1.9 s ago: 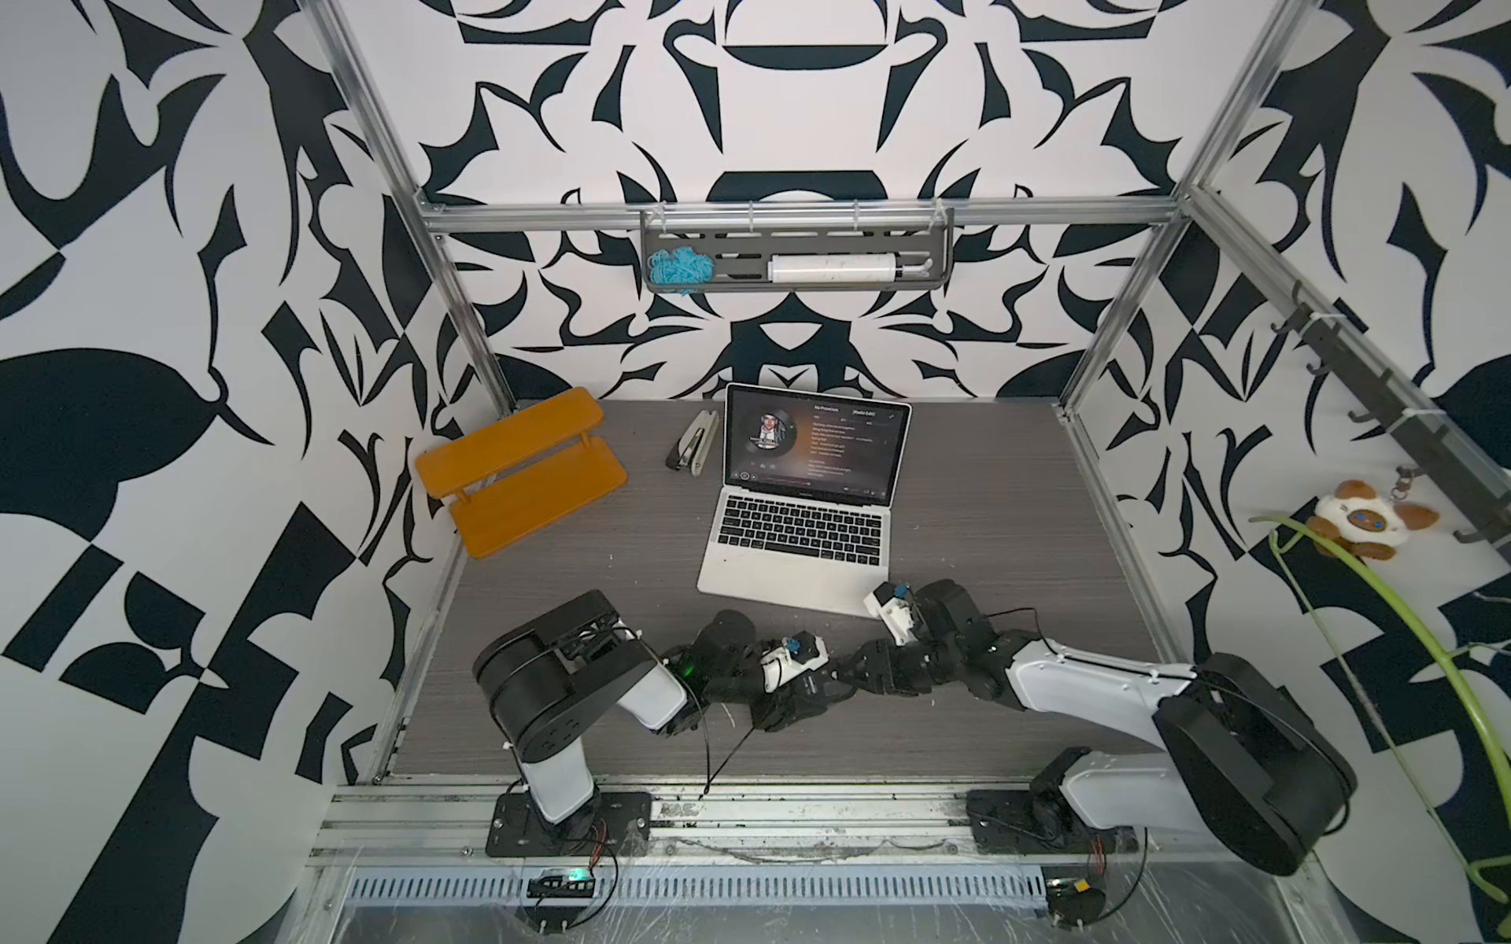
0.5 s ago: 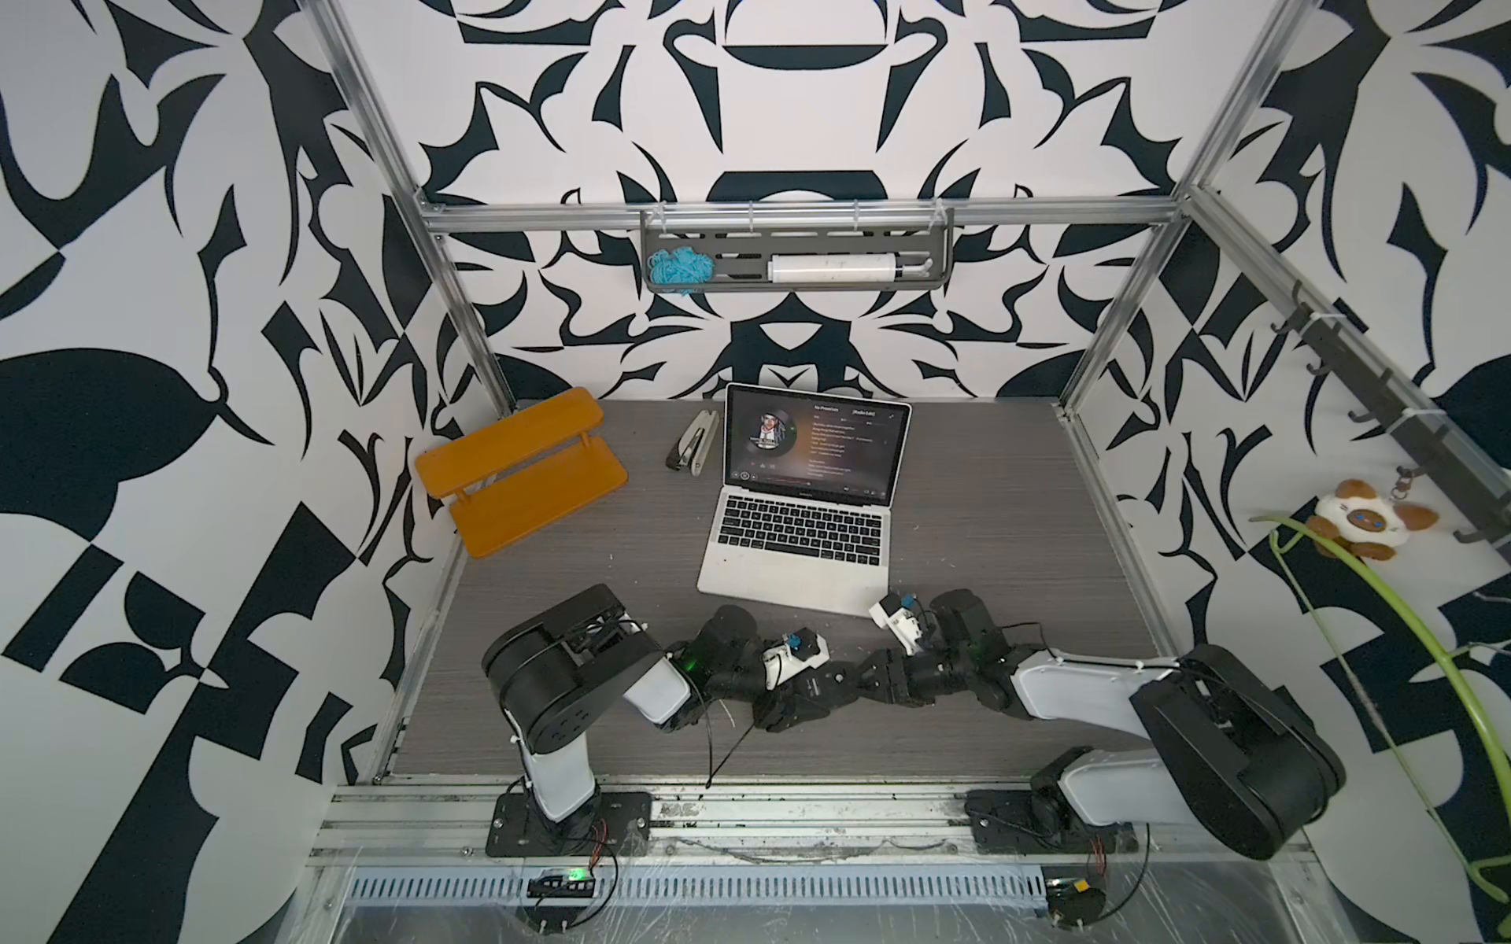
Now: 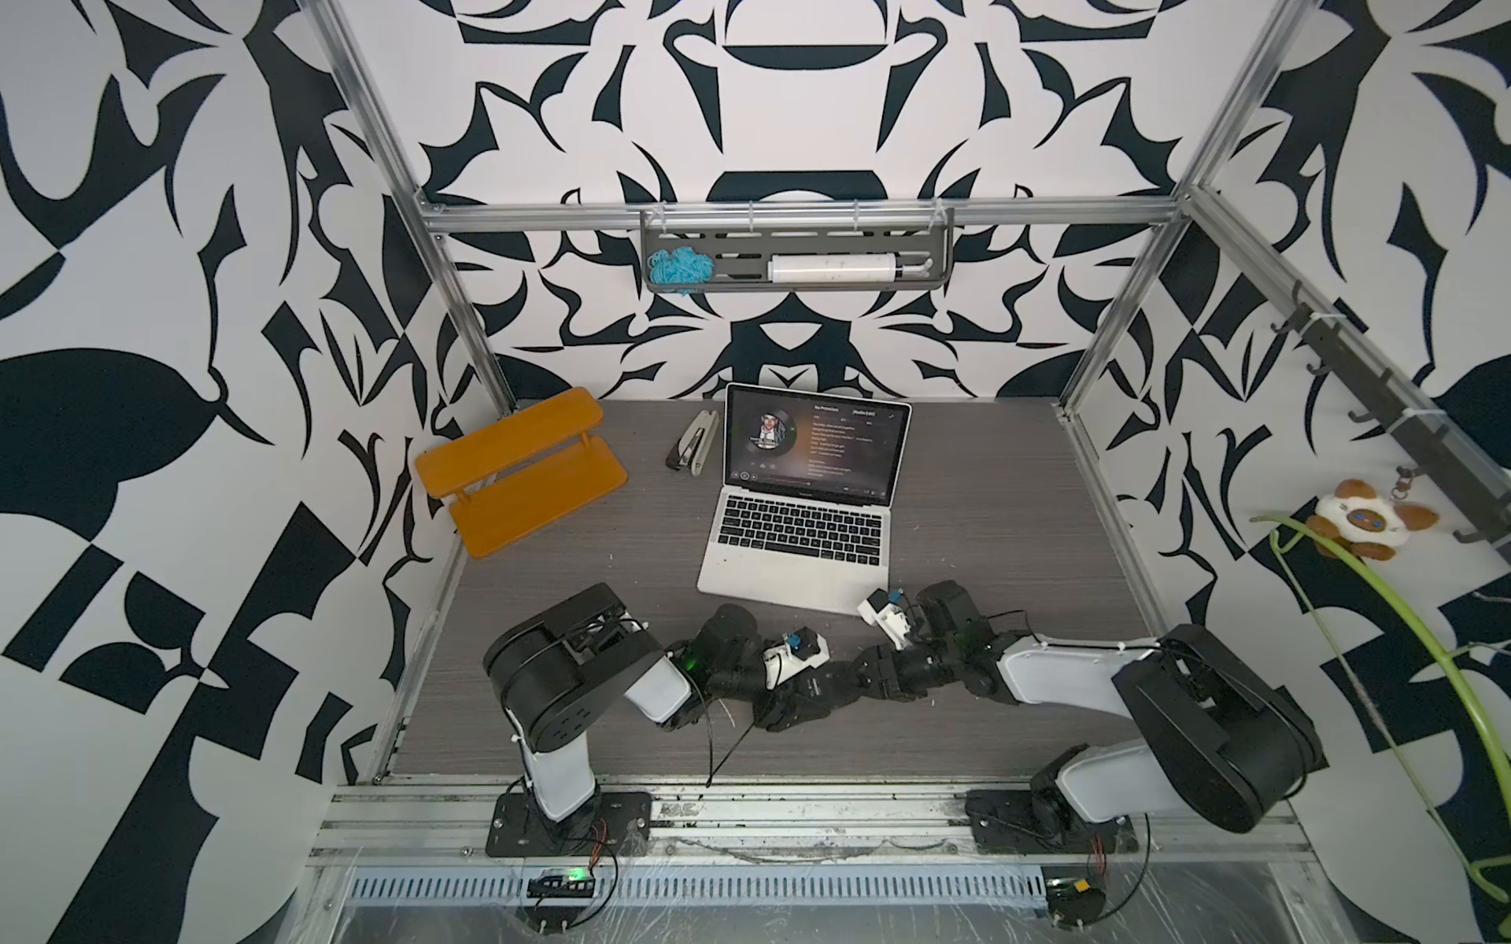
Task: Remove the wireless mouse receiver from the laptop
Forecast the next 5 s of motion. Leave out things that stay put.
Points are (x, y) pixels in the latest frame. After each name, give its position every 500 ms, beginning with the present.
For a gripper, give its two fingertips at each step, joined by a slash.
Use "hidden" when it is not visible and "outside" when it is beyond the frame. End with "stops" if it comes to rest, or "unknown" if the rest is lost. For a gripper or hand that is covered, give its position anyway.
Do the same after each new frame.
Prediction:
black wireless mouse: (824, 687) (825, 687) (826, 687) (826, 687) (826, 687) (824, 685) (822, 684) (822, 684) (820, 683) (840, 655) (844, 626)
robot's left gripper: (819, 673)/(827, 709) (819, 673)/(826, 709) (819, 673)/(827, 709) (820, 673)/(827, 709) (820, 673)/(827, 710) (819, 672)/(825, 709) (816, 671)/(822, 706) (823, 674)/(828, 710) (823, 673)/(829, 709) (797, 616)/(820, 650) (800, 578)/(816, 588)
robot's right gripper: (839, 686)/(853, 687) (841, 687)/(853, 688) (836, 682)/(853, 684) (852, 682)/(866, 685) (848, 689)/(858, 691) (843, 689)/(853, 691) (833, 688)/(847, 691) (808, 688)/(821, 688) (812, 686)/(821, 686) (827, 646)/(835, 647) (832, 605)/(837, 605)

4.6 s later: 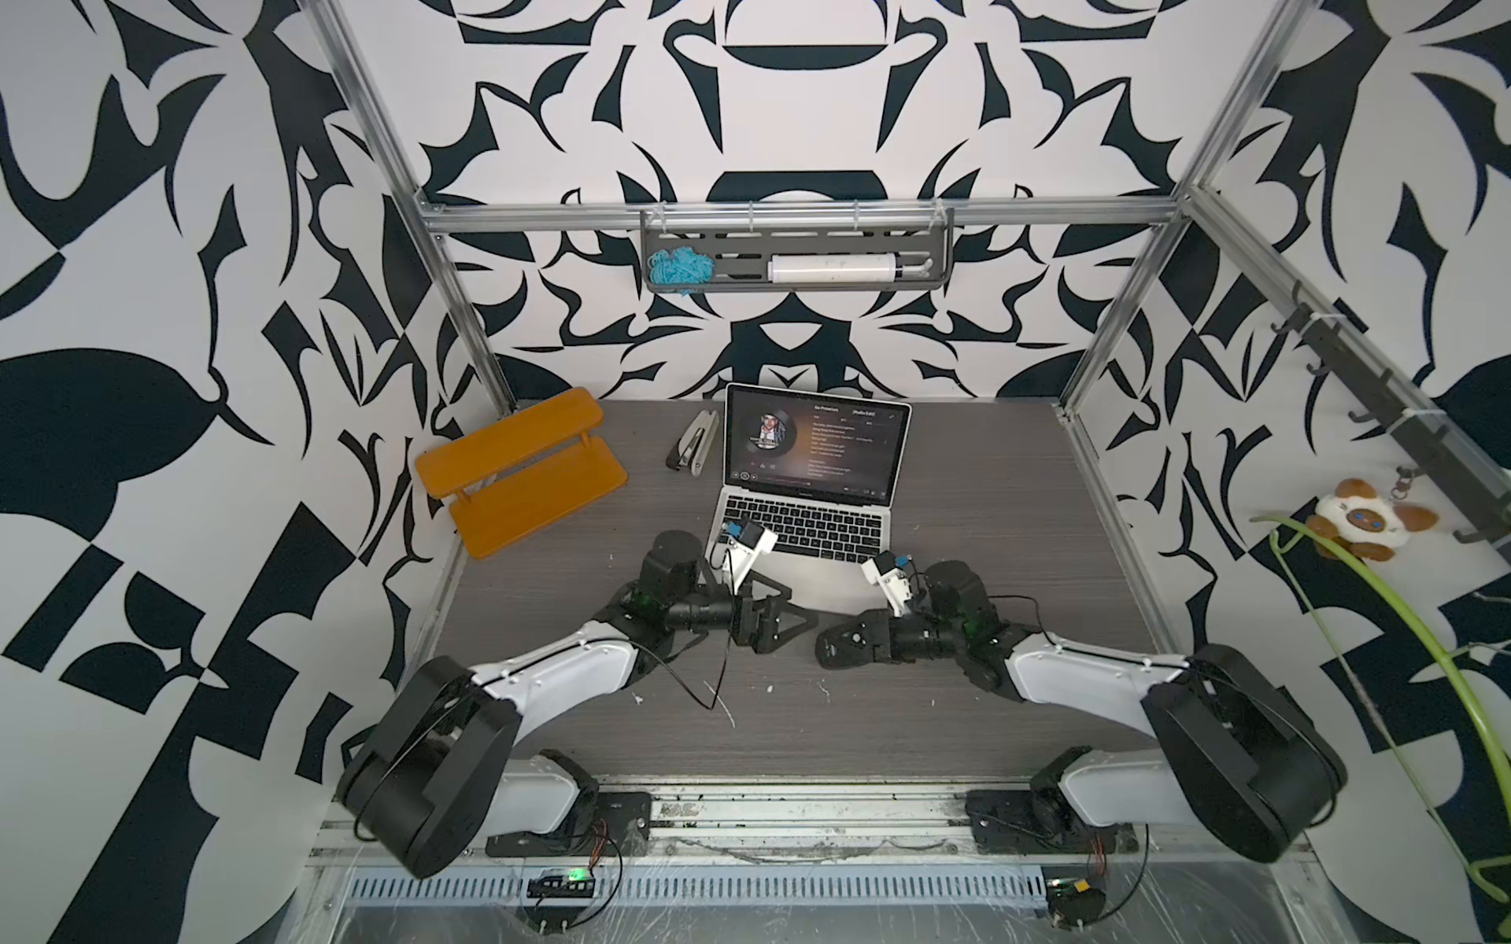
black wireless mouse: (848, 644) (843, 622) (838, 599) (834, 585) (831, 582) (831, 581) (823, 580) (820, 592) stops
robot's left gripper: (792, 594)/(816, 620) (806, 582)/(819, 588) (823, 600)/(831, 604) (823, 596)/(827, 598) (826, 592)/(828, 594) (826, 591)/(828, 592) (813, 585)/(815, 585) (809, 604)/(811, 603) stops
robot's right gripper: (831, 638)/(839, 639) (831, 594)/(834, 594) (827, 573)/(828, 573) (822, 579)/(823, 579) (820, 575)/(820, 575) (819, 574)/(820, 573) (845, 563)/(848, 564) (847, 594)/(849, 596) (836, 609)/(837, 609) stops

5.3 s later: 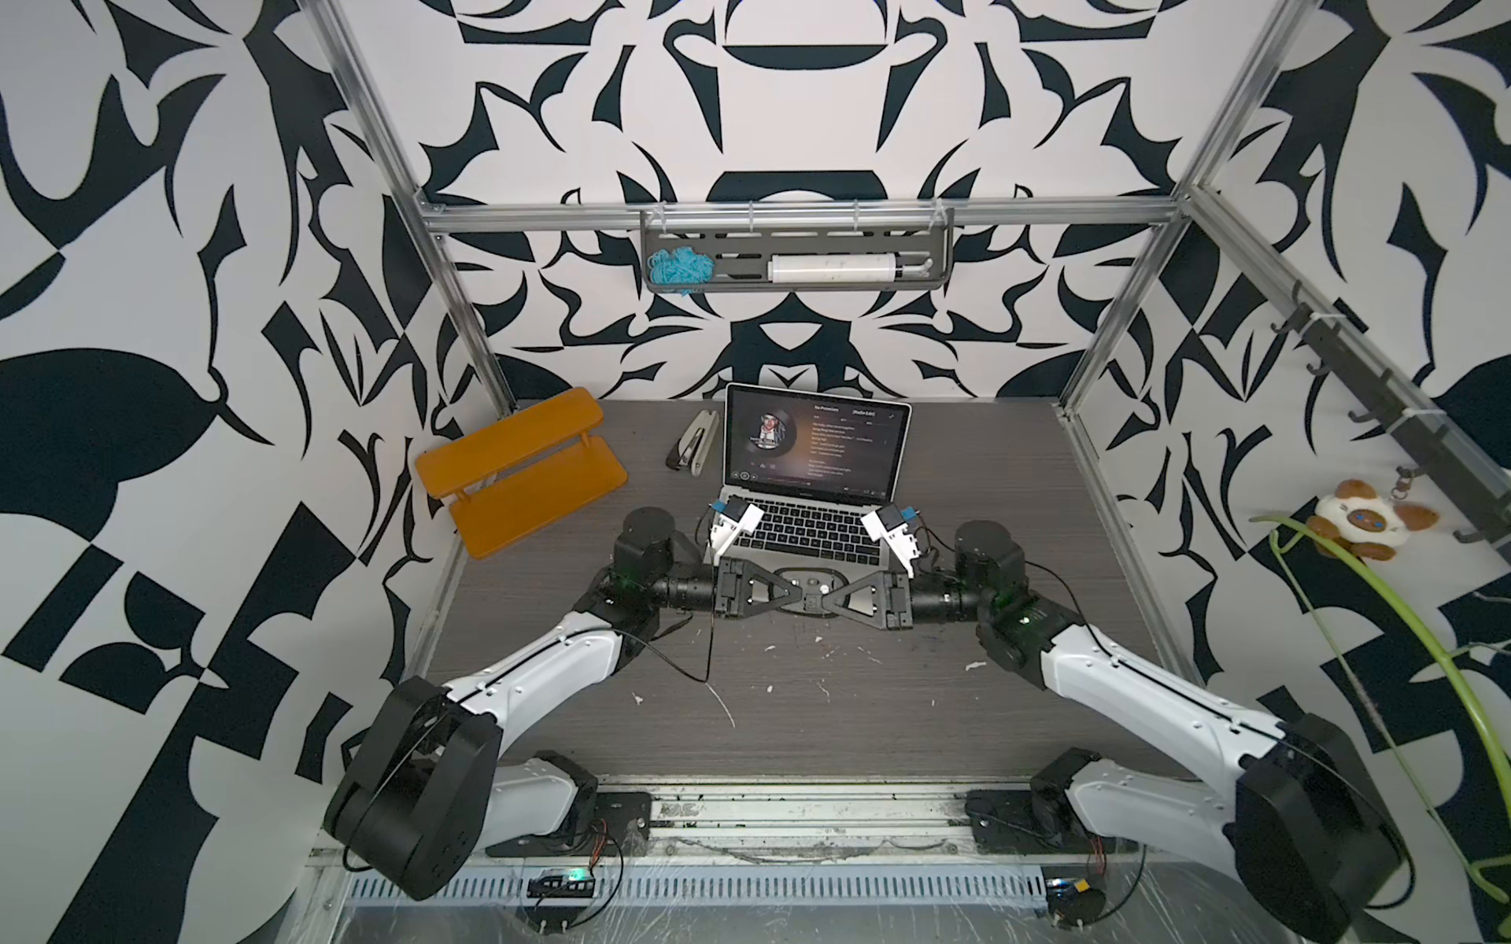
black wireless mouse: (810, 592) (805, 595) (803, 600) (803, 614) (802, 614) (823, 601) (888, 568) (891, 581) (894, 594) (905, 592) (906, 590)
robot's left gripper: (799, 596)/(801, 595) (795, 600)/(797, 598) (794, 610)/(797, 608) (793, 619)/(795, 618) (792, 619)/(794, 618) (764, 600)/(779, 596) (705, 586)/(741, 585) (695, 592)/(733, 595) (688, 594)/(729, 594) (685, 600)/(728, 596) (668, 584)/(715, 576)
robot's right gripper: (826, 606)/(828, 605) (815, 610)/(820, 609) (806, 616)/(819, 613) (827, 601)/(834, 603) (808, 608)/(809, 608) (816, 597)/(822, 596) (893, 552)/(911, 547) (918, 566)/(929, 556) (915, 587)/(932, 571) (889, 598)/(917, 578) (923, 551)/(957, 548)

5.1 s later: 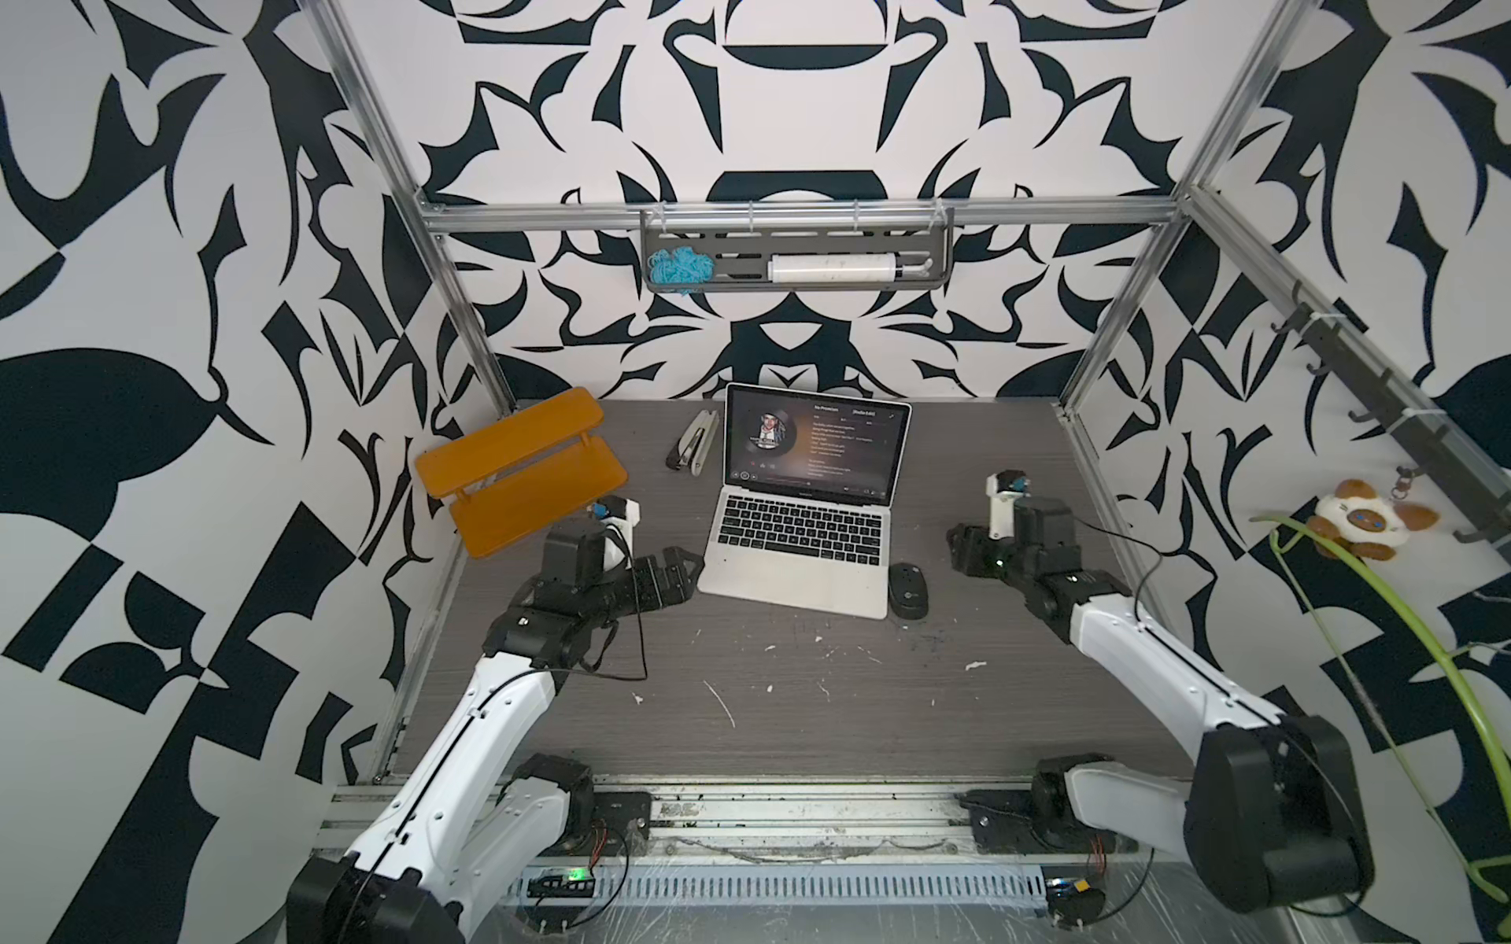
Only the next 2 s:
robot's left gripper: (652, 572)/(701, 563) (585, 540)/(642, 533) (599, 578)/(651, 572) stops
robot's right gripper: (949, 537)/(983, 539) (985, 558)/(1020, 564) (984, 547)/(1021, 552) (972, 545)/(1029, 551) (972, 543)/(1028, 548)

